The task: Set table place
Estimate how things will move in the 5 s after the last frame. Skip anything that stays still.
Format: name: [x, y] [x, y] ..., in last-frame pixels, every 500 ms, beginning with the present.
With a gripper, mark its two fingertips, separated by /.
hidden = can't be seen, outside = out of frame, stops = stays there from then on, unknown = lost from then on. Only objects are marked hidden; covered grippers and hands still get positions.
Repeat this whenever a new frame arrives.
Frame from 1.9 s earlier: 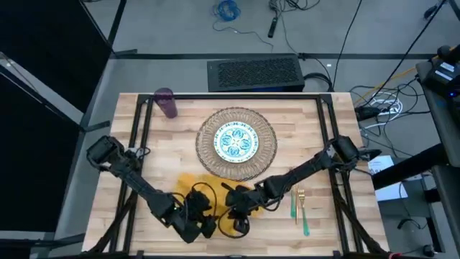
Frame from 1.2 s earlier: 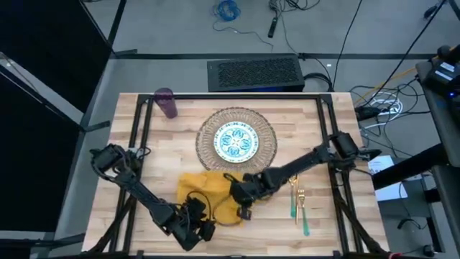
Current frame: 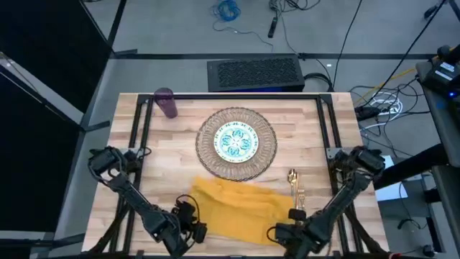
right gripper: [279, 232]/[282, 224] [266, 218]/[269, 209] [253, 204]/[257, 194] [235, 194]/[237, 184] [220, 185]/[222, 176] [219, 183]/[221, 174] [219, 187]/[221, 178] [216, 186]/[217, 179] [216, 190]/[218, 184] [217, 192]/[218, 187] [217, 192]/[218, 189]

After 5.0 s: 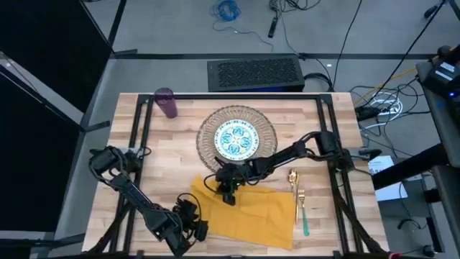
yellow cloth napkin: [242, 213] [244, 212] [245, 212] [240, 217] [232, 223] [229, 222] [228, 218] [227, 211] [226, 214] stops
left gripper: [206, 223]/[199, 214] [213, 223]/[205, 215] [217, 225]/[210, 218] [214, 234]/[205, 223] [204, 241]/[192, 226] [202, 237]/[188, 222] [203, 233]/[188, 218] [200, 235]/[185, 219] stops
right gripper: [217, 192]/[218, 189] [224, 185]/[225, 182] [228, 181]/[230, 177] [230, 185]/[231, 181] [231, 195]/[234, 189] [231, 196]/[233, 191] [230, 194]/[232, 188] [232, 188]/[234, 184] [238, 191]/[240, 186] [247, 195]/[249, 190] [256, 200]/[258, 194]

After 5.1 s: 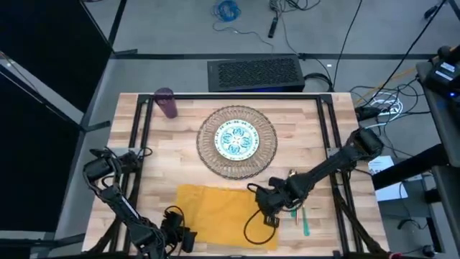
left gripper: [197, 232]/[183, 217] [200, 232]/[188, 217] [205, 231]/[194, 217] [195, 220]/[184, 210] [185, 210]/[174, 203] [179, 203]/[169, 197] stops
right gripper: [257, 201]/[259, 195] [246, 195]/[248, 188] [232, 187]/[234, 179] [218, 183]/[219, 174] [210, 181]/[210, 172] [210, 184]/[210, 176] [208, 186]/[209, 179] [206, 188]/[206, 183] [205, 191]/[205, 187] [209, 190]/[210, 187] [212, 189]/[213, 185]

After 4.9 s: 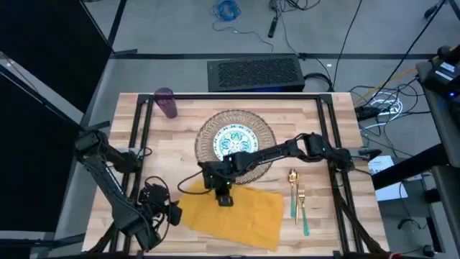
yellow cloth napkin: [230, 214] [230, 212] [229, 211] [229, 212] [229, 214] [229, 216] [227, 211] [226, 201] [231, 199] [234, 206] [235, 209]
large ribbed glass plate: [235, 147] [235, 147] [236, 147] [234, 147] [229, 151] [226, 155] stops
small blue patterned plate: [235, 145] [235, 145] [236, 145] [233, 145] [229, 150] [226, 154] stops
left gripper: [179, 202]/[169, 197] [181, 200]/[171, 195] [183, 199]/[173, 193] [183, 199]/[173, 193] [183, 199]/[173, 193] [183, 199]/[173, 193] [183, 199]/[173, 194] [182, 202]/[173, 196] [183, 199]/[174, 193] [187, 194]/[179, 189] [193, 196]/[186, 193]
right gripper: [213, 190]/[213, 186] [209, 184]/[210, 180] [206, 179]/[207, 174] [203, 182]/[204, 178] [204, 188]/[205, 183] [205, 192]/[205, 188] [202, 184]/[203, 181] [206, 174]/[207, 171] [215, 178]/[216, 175] [215, 194]/[216, 191] [215, 206]/[216, 204]

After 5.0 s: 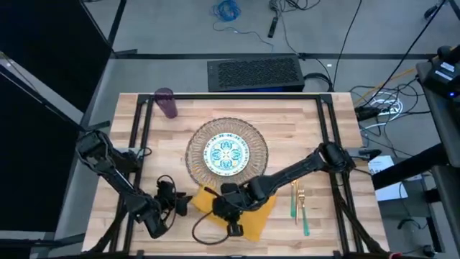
yellow cloth napkin: [235, 209] [236, 211] [236, 211] [236, 211] [236, 211] [235, 211] [235, 212] [235, 211] [235, 210] [235, 207] [230, 197]
left gripper: [193, 196]/[186, 193] [199, 197]/[194, 194] [205, 195]/[200, 191] [210, 196]/[206, 191] [211, 196]/[207, 192] [211, 197]/[208, 193] [212, 197]/[210, 194] [210, 193]/[208, 191] [209, 189]/[207, 187] [206, 182]/[205, 180] [202, 172]/[201, 169]
right gripper: [215, 206]/[216, 204] [216, 208]/[216, 205] [216, 209]/[216, 206] [216, 209]/[216, 206] [216, 209]/[216, 206] [215, 209]/[216, 206] [215, 209]/[216, 206] [217, 206]/[218, 203] [220, 204]/[221, 201] [221, 200]/[222, 197] [223, 185]/[224, 182]

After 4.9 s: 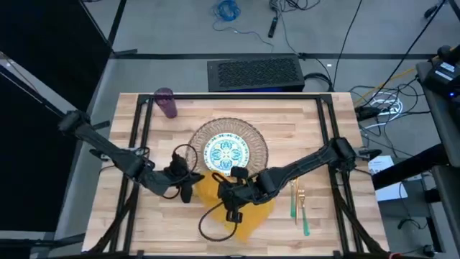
yellow cloth napkin: [233, 203] [219, 175] [218, 173] [218, 171] [218, 175] [221, 189] [224, 203] [222, 201] [222, 199] [225, 200] [228, 200]
left gripper: [205, 177]/[204, 175] [190, 150]/[189, 147] [190, 159]/[190, 156] [191, 167]/[190, 165] [191, 179]/[190, 176] [191, 193]/[190, 191] [190, 208]/[190, 206] [190, 203]/[188, 201] [190, 202]/[189, 200] [193, 205]/[192, 203] [197, 209]/[195, 207]
right gripper: [221, 192]/[221, 189] [233, 155]/[234, 152] [235, 159]/[236, 157] [237, 164]/[238, 161] [241, 174]/[241, 171] [246, 190]/[246, 188] [252, 207]/[252, 205] [245, 195]/[245, 192] [240, 190]/[240, 187] [236, 196]/[238, 193] [233, 202]/[235, 199]

